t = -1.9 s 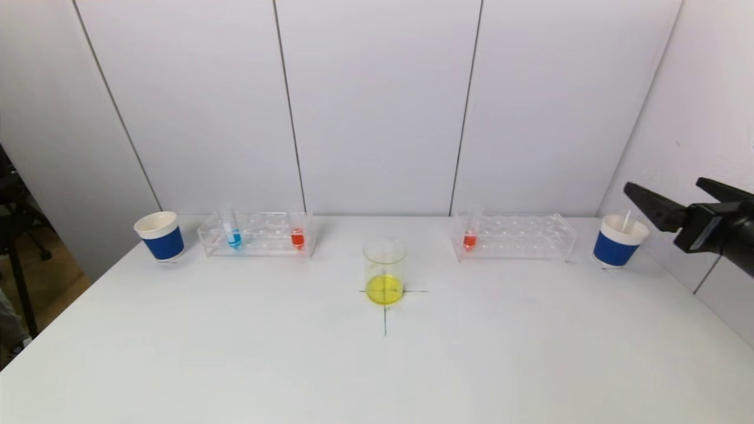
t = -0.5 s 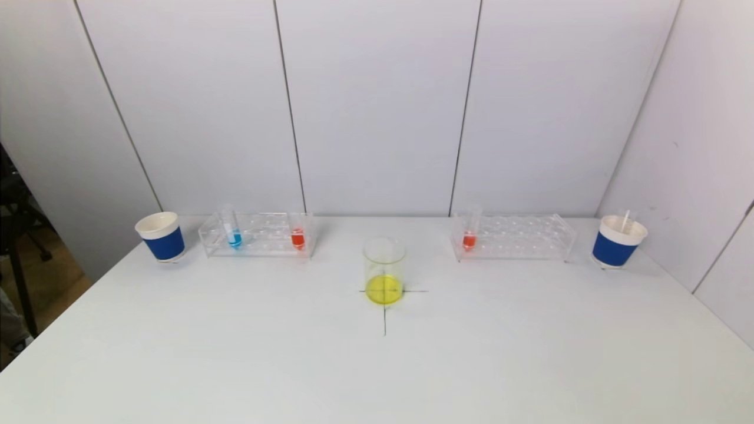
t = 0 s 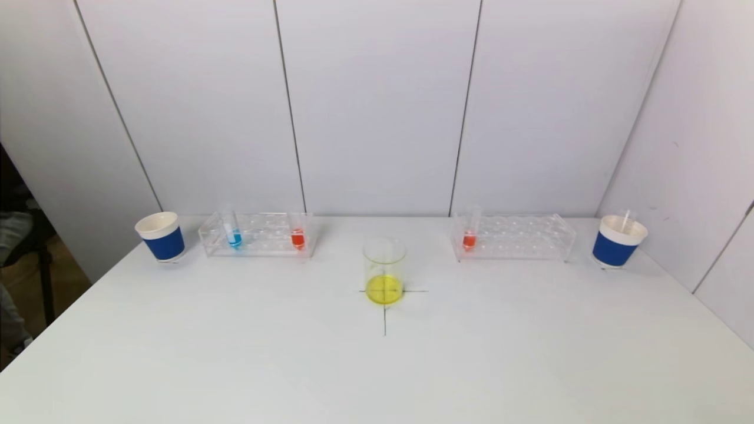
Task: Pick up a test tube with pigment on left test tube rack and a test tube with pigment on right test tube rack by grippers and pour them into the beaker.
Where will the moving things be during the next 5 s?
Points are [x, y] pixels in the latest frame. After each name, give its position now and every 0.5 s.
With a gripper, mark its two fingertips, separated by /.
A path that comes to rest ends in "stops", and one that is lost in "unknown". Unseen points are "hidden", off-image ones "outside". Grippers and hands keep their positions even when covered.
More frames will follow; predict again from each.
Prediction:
robot's left gripper: outside outside outside outside outside [43, 186]/[125, 189] [141, 193]/[200, 195] [170, 211]/[218, 213] [184, 218]/[228, 220] [192, 219]/[234, 221] [193, 216]/[235, 218]

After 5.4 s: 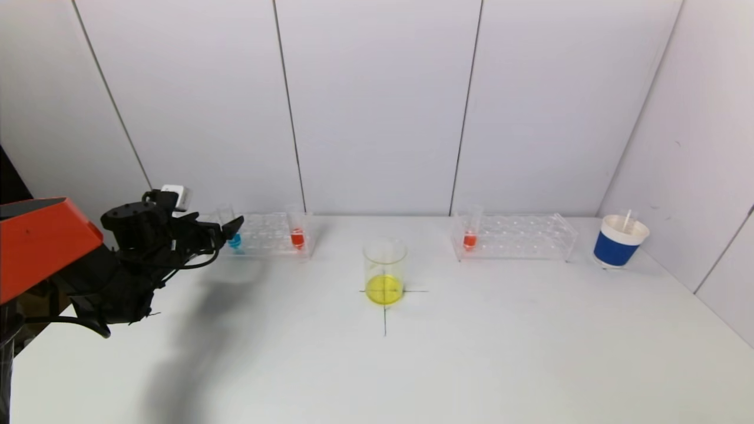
test tube with blue pigment: [231, 227] [231, 227] [231, 227] [231, 227] [231, 227] [231, 227] [231, 226] [231, 226] [231, 226] [226, 214] [221, 194]
robot's left gripper: [195, 211]/[236, 213] [199, 208]/[240, 210] [207, 207]/[246, 210] [207, 207]/[247, 210] [207, 206]/[247, 209] [207, 206]/[247, 209] [219, 206]/[235, 208] [223, 207]/[232, 208] [222, 207]/[231, 207] [218, 194]/[228, 195] [213, 173]/[223, 174]

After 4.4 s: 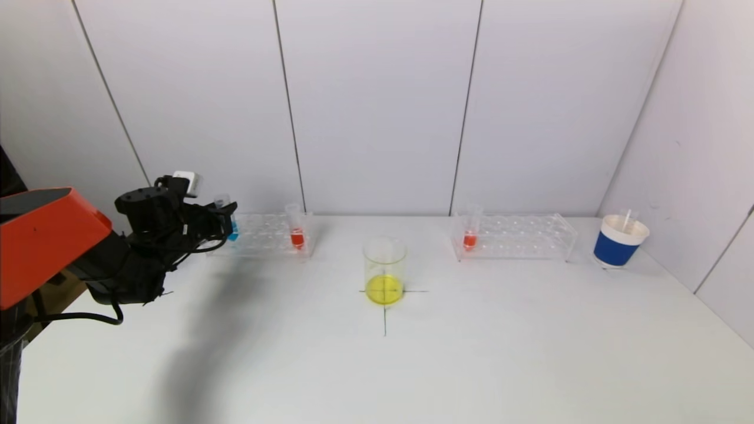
test tube with blue pigment: [227, 218] [222, 198] [224, 175] [244, 147] [285, 130] [325, 136] [350, 150] [364, 166] [373, 180] [378, 193] [374, 204]
robot's left gripper: [219, 198]/[229, 198] [214, 178]/[224, 179] [213, 154]/[223, 155] [239, 120]/[249, 122] [281, 100]/[292, 103] [331, 104]/[342, 108] [357, 126]/[367, 133] [370, 146]/[379, 155] [381, 148]/[390, 158] [387, 172]/[393, 184] [382, 190]/[386, 203]

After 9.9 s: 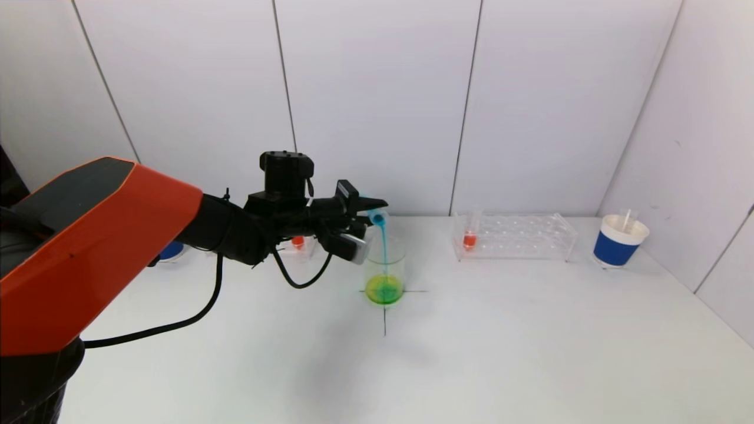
test tube with blue pigment: [372, 208] [372, 205] [371, 202] [372, 201] [373, 201] [365, 188] [345, 164] [323, 138] [295, 114] [253, 101] [194, 108]
robot's left gripper: [384, 200]/[382, 210] [385, 195]/[382, 205] [384, 192]/[380, 201] [386, 192]/[382, 201] [387, 194]/[383, 203] [377, 177]/[375, 188] [366, 157]/[365, 169] [337, 128]/[341, 141] [307, 100]/[316, 111] [257, 59]/[270, 68] [187, 62]/[202, 67]

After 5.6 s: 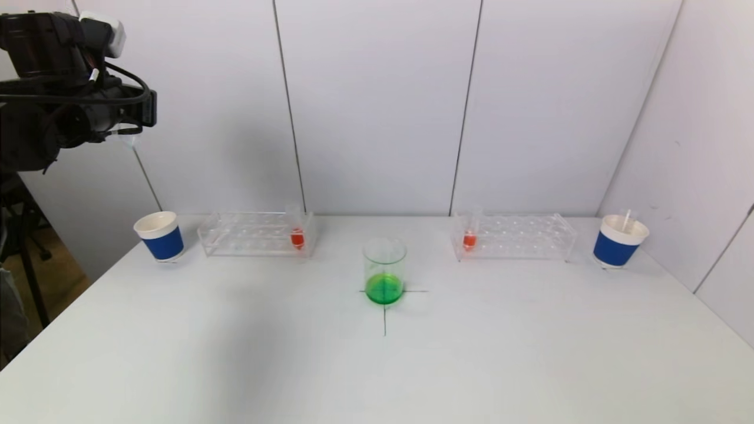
test tube with blue pigment: [123, 115] [101, 139] [101, 160] [130, 173] [148, 195] [153, 207] [156, 217] [157, 221] [157, 221] [157, 222] [160, 231]
robot's left gripper: [118, 85]/[134, 88] [83, 117]/[99, 119] [94, 139]/[108, 139] [122, 153]/[134, 152] [139, 171]/[151, 170] [144, 185]/[155, 183] [145, 194]/[157, 192] [145, 196]/[157, 195] [145, 196]/[157, 195] [135, 195]/[165, 191] [124, 196]/[175, 190]

